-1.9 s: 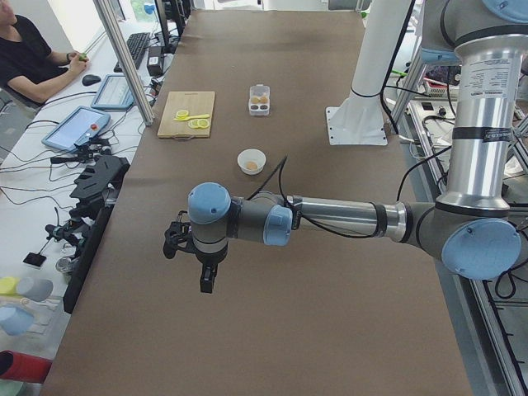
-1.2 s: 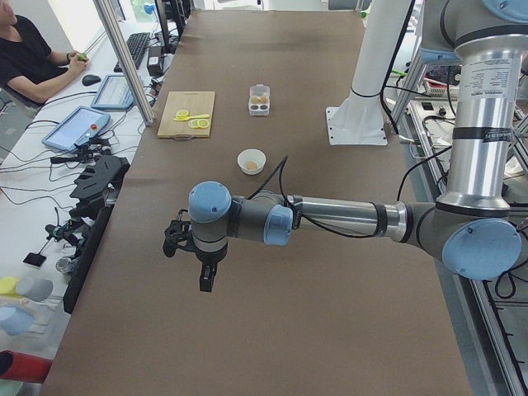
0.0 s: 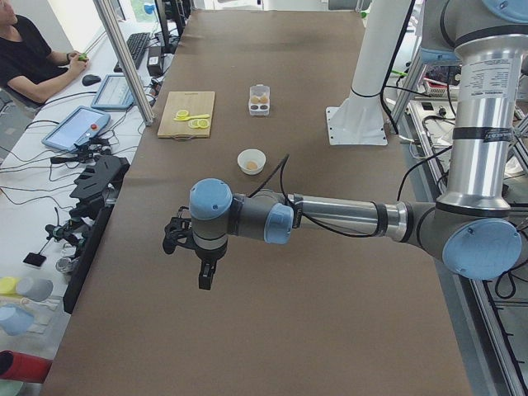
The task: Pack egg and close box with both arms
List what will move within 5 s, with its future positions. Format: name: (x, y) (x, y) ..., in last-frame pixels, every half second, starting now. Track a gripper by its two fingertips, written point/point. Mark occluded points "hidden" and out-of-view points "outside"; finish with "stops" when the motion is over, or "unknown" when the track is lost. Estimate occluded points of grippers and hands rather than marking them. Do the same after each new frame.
robot's left gripper: (208, 284)/(215, 254) (204, 276)/(212, 247) (197, 244)/(205, 219) (204, 194)/(205, 172) (224, 165)/(224, 146) (243, 160)/(244, 144) (252, 156)/(253, 143) (253, 160)/(255, 148) (250, 164)/(253, 153) (250, 167)/(252, 156) (249, 170)/(252, 159)

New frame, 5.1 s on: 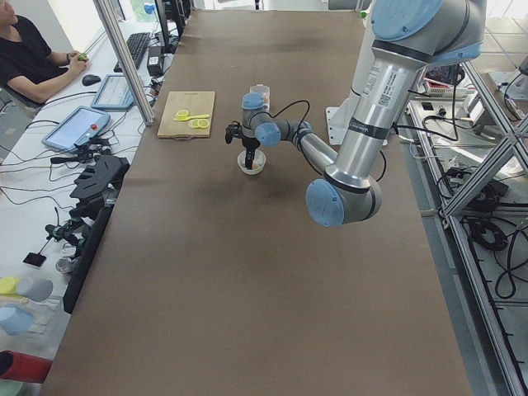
brown egg: (253, 166) (253, 166) (253, 166) (254, 163) (255, 158) (256, 153) (259, 135) (262, 118) (262, 107) (259, 103) (256, 98)
robot's left gripper: (249, 170)/(252, 159) (250, 170)/(252, 159) (251, 171)/(253, 160) (252, 171)/(254, 160) (252, 169)/(254, 162) (253, 157)/(255, 149) (248, 133)/(248, 124) (256, 120)/(255, 112) (266, 114)/(266, 105) (264, 105)/(265, 97) (258, 103)/(259, 96)
robot's right gripper: (258, 12)/(258, 8) (258, 12)/(258, 8) (257, 13)/(257, 8) (254, 15)/(255, 10) (252, 16)/(253, 11) (248, 15)/(249, 11) (242, 15)/(243, 11) (238, 25)/(240, 22) (238, 29)/(240, 27) (238, 32)/(241, 29) (239, 34)/(242, 32)

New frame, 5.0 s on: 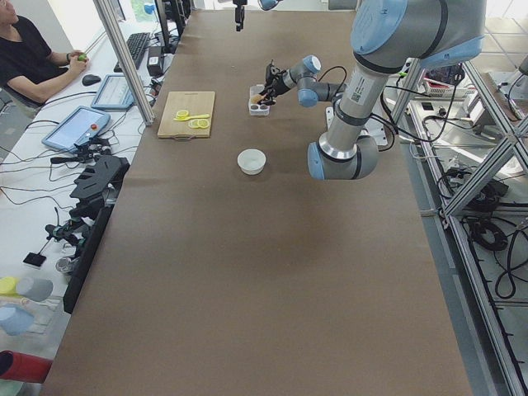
robot's left gripper: (258, 104)/(259, 96) (252, 103)/(253, 96) (252, 104)/(252, 97) (252, 105)/(253, 98) (252, 105)/(253, 98) (253, 104)/(253, 96) (254, 106)/(254, 92) (247, 95)/(247, 80) (242, 107)/(241, 93) (239, 105)/(239, 103) (239, 106)/(239, 106)
robot's right gripper: (239, 34)/(242, 32) (239, 35)/(242, 33) (239, 35)/(241, 33) (238, 35)/(241, 33) (238, 35)/(241, 33) (238, 35)/(241, 33) (238, 35)/(241, 33) (237, 39)/(240, 37) (239, 61)/(242, 58) (247, 71)/(249, 69) (251, 78)/(252, 78)

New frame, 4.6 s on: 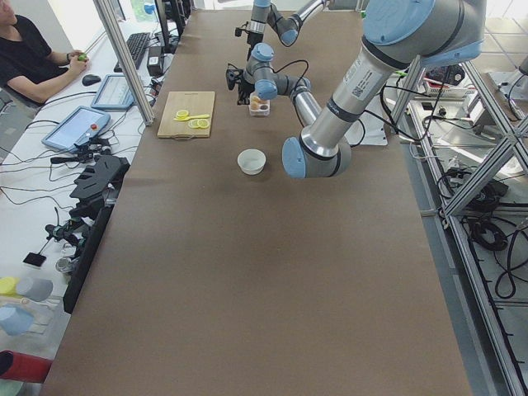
robot's right gripper: (247, 72)/(250, 70) (251, 78)/(253, 78) (254, 81)/(256, 82) (257, 84)/(259, 84) stops

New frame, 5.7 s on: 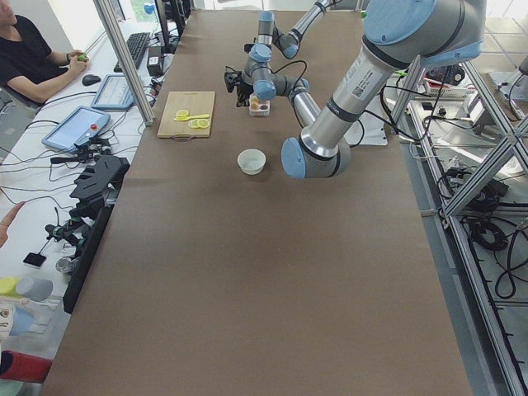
robot's left gripper: (238, 106)/(238, 106) (238, 106)/(238, 106) (238, 107)/(238, 107) (238, 107)/(238, 107) (239, 109)/(239, 109) (245, 114)/(245, 114) (250, 119)/(250, 119) (252, 116)/(252, 116) stops

